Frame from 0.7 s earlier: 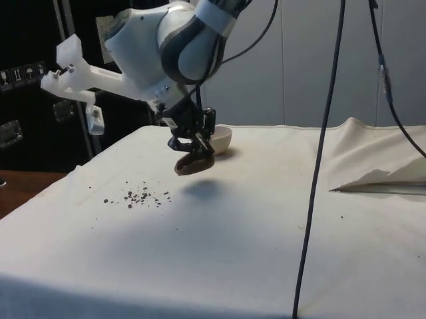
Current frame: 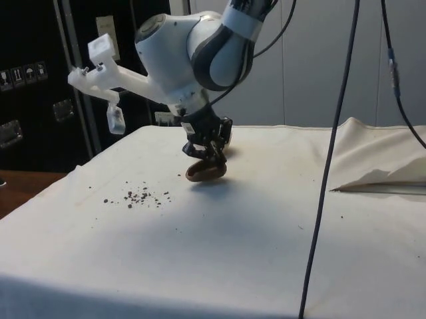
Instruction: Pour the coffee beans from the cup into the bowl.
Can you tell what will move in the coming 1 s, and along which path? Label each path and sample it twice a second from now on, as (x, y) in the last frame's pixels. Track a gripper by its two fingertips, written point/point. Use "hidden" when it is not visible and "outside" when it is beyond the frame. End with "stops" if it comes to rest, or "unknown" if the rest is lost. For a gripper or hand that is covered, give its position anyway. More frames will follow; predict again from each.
robot gripper: (219, 166)/(226, 161) (206, 168)/(234, 154) (200, 161)/(234, 139)

